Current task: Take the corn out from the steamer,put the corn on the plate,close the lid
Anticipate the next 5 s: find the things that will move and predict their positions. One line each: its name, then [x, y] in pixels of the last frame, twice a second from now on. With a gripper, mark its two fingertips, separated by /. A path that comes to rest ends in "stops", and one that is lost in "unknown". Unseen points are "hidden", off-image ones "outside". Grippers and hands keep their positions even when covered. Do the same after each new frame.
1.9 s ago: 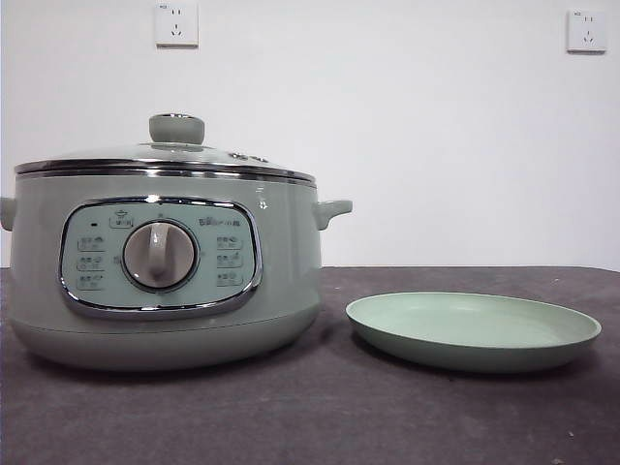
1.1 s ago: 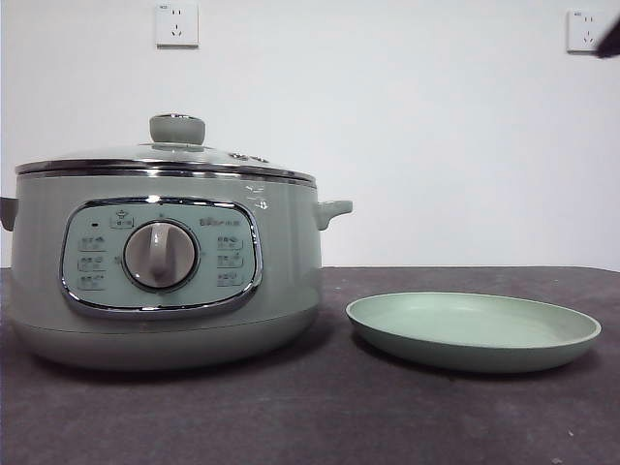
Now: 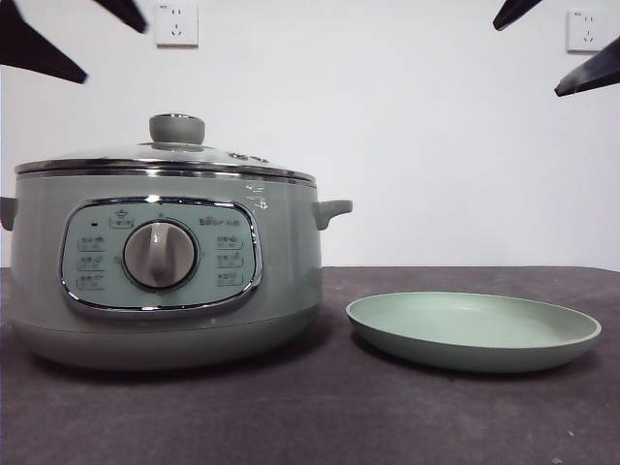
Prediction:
glass steamer lid with knob: [167, 155] [167, 155] [165, 151] [113, 42] hidden hidden hidden hidden hidden [39, 18] [46, 24]
yellow corn cob: hidden hidden hidden hidden hidden hidden hidden hidden [239, 118] [337, 103] [448, 137]
left gripper: [85, 79]/[144, 30] [148, 132]/[213, 109] [155, 141]/[206, 137] outside outside outside outside outside outside outside outside
right gripper: [496, 27]/[556, 93] [497, 29]/[558, 96] [493, 29]/[553, 95] [390, 8]/[435, 63] [243, 27]/[310, 94] [165, 129]/[240, 154] [157, 231]/[237, 243] [155, 244]/[223, 255] [193, 170]/[240, 167] [311, 109]/[349, 90] [419, 149]/[453, 124]

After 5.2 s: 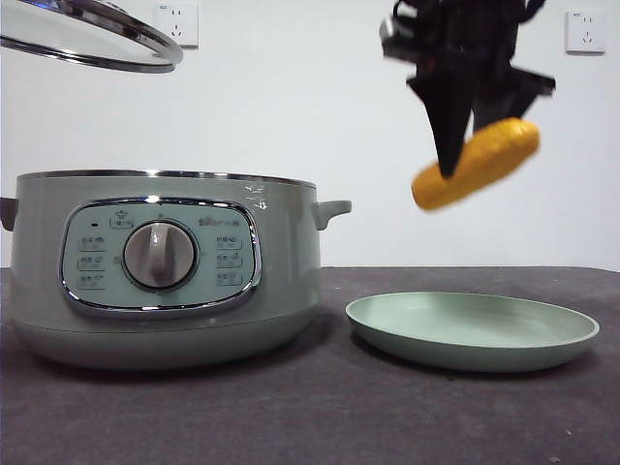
glass steamer lid with knob: [50, 27] [50, 26] [51, 26] [56, 28] [75, 35] [127, 63] [158, 127] [170, 153] stops
yellow corn cob: [476, 164] [481, 251] [473, 320] stops
left gripper: outside outside outside outside outside [115, 26]/[163, 27] [149, 99]/[201, 99] [161, 138]/[214, 134] [145, 102]/[205, 90] [79, 24]/[107, 12] [28, 44]/[35, 37]
right gripper: [447, 178]/[479, 152] [452, 267]/[479, 241] [445, 333]/[479, 315] [430, 325]/[480, 306] [426, 251]/[478, 245] [452, 123]/[506, 126] [478, 80]/[533, 86] [490, 85]/[546, 91] [493, 83]/[549, 89] [520, 49]/[545, 56] [557, 52]/[561, 61]

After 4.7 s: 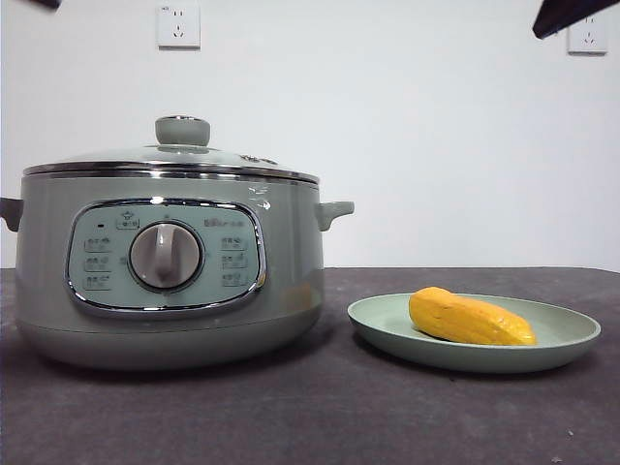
left gripper: [52, 9]/[59, 4] [13, 66]/[20, 58] outside outside outside outside outside outside outside outside outside
right gripper: [536, 31]/[540, 38] [571, 66]/[575, 75] [579, 75]/[584, 85] [579, 77]/[584, 86] [579, 77]/[584, 86] [579, 77]/[584, 86] [579, 77]/[584, 86] [591, 65]/[596, 74] outside outside outside

